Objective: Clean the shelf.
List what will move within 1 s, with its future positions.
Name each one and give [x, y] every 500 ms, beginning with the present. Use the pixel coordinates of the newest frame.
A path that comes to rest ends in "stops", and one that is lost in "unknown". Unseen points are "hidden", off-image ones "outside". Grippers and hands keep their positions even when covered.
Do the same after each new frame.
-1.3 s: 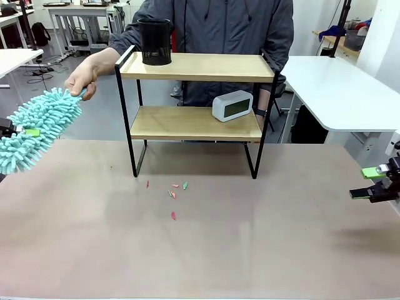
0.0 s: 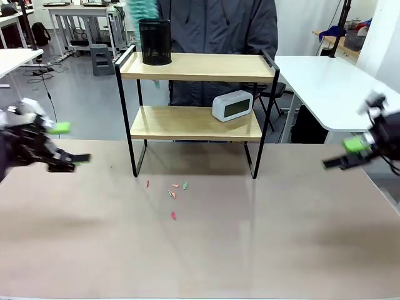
turquoise microfiber duster: [146, 26] [169, 36] [166, 36]

